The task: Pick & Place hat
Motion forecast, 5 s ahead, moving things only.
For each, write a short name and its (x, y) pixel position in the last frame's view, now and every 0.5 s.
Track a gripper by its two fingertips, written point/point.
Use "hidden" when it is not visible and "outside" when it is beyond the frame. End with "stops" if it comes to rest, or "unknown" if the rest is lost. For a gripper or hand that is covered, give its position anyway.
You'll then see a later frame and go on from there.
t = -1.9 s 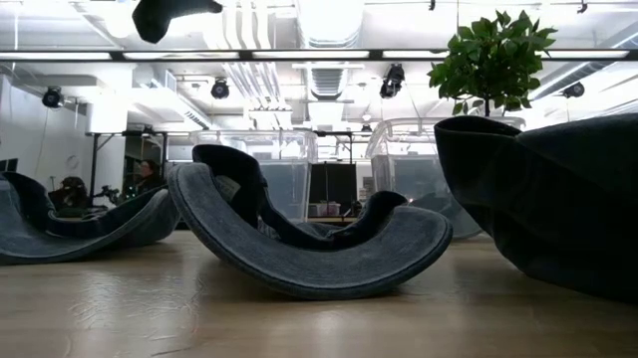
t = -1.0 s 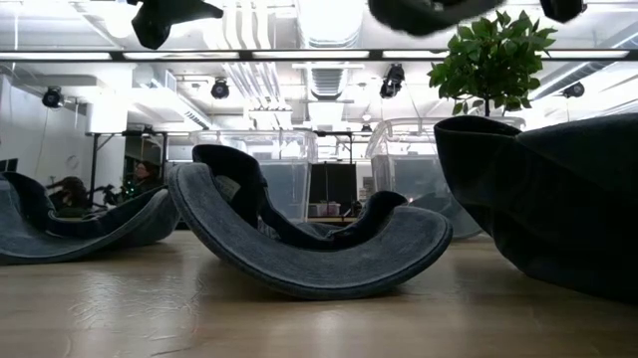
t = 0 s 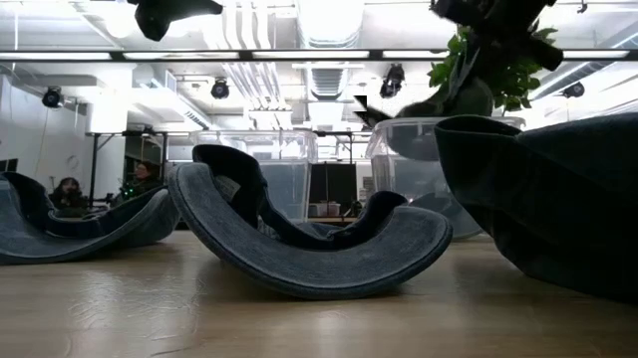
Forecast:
dark denim cap: (429, 119) (435, 141) (436, 153) (437, 165) (439, 177) stops
robot's right gripper: (460, 88)/(461, 88) (461, 103)/(461, 103) (457, 102)/(468, 106) (481, 100)/(490, 103) (477, 93)/(482, 95) (469, 120)/(473, 121) (463, 127)/(467, 128) (593, 18)/(591, 27) outside outside outside

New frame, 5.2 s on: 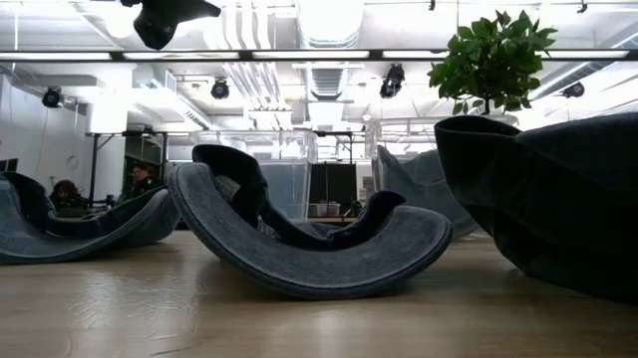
dark denim cap: (550, 202) (550, 202) (552, 202) (551, 172) (526, 55) hidden hidden hidden hidden hidden (319, 15)
robot's left gripper: (213, 10)/outside (213, 10)/outside (212, 11)/outside (212, 11)/outside (212, 11)/outside (213, 12)/outside (218, 26)/(214, 3) outside outside outside outside

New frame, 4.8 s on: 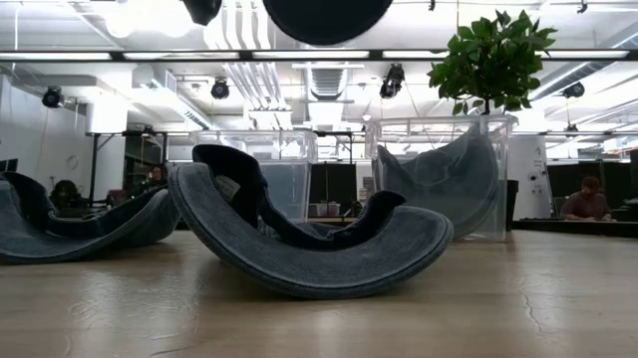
dark denim cap: (327, 15) (307, 15) (304, 13) (299, 17) (295, 29) (289, 50) (282, 76) (282, 71) (284, 76) (286, 81) (279, 94)
robot's left gripper: outside outside outside (269, 1)/(269, 0) (258, 18)/(258, 18) (263, 47)/(263, 47) (253, 73)/(253, 72) (249, 75)/(249, 75) (235, 99)/(235, 99) (250, 99)/(250, 99) (259, 46)/(259, 46)

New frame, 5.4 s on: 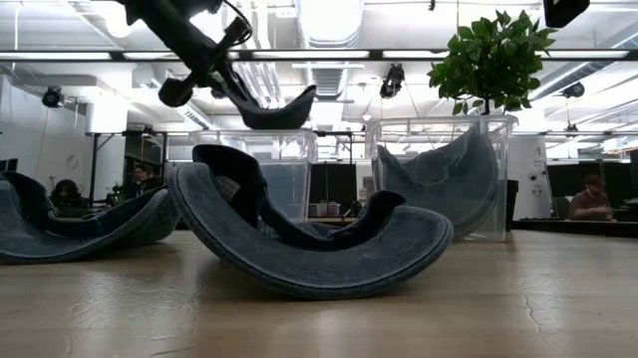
dark denim cap: (271, 106) (277, 131) (275, 136) (271, 140) (266, 144) (264, 147) (263, 170) (261, 204) stops
robot's left gripper: (241, 98)/(241, 97) (247, 120)/(247, 119) (244, 121)/(245, 120) (241, 124)/(246, 120) (232, 130)/(242, 123) (231, 128)/(241, 121) (228, 113)/(238, 106) (229, 83)/(237, 76) (143, 49)/(155, 41) outside/(20, 55) outside/(13, 91)

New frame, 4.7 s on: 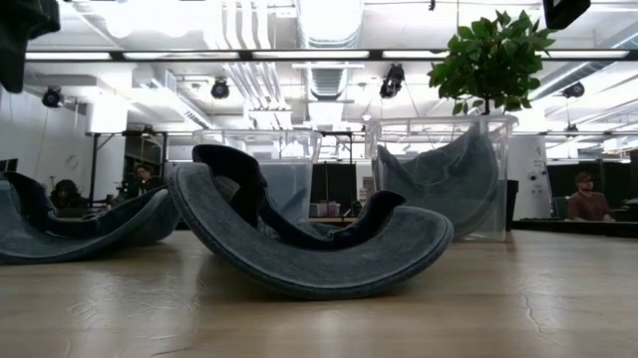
dark denim cap: (80, 221) (80, 221) (80, 221) (82, 221) (83, 222) (83, 217) (99, 112) (134, 28) (167, 4) (162, 8) hidden
robot's left gripper: outside/(13, 85) outside/(17, 94) outside/(30, 156) outside/(44, 201) (2, 234)/(29, 227) (34, 207)/(35, 207) (42, 57)/(43, 57) (79, 33)/(79, 33) outside outside outside

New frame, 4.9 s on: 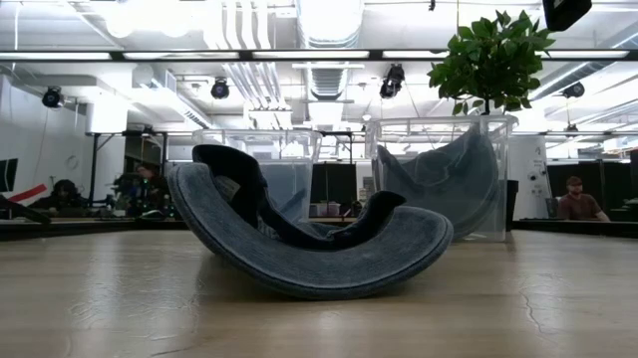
dark denim cap: hidden hidden hidden hidden (274, 43) (274, 80) (269, 116) (265, 132) (264, 145) (264, 158) (263, 166)
robot's left gripper: outside outside outside outside (245, 15)/(245, 15) (247, 101)/(247, 101) (238, 126)/(238, 126) (236, 131)/(237, 130) (240, 138)/(243, 136) (235, 144)/(242, 139) (243, 115)/(255, 103)

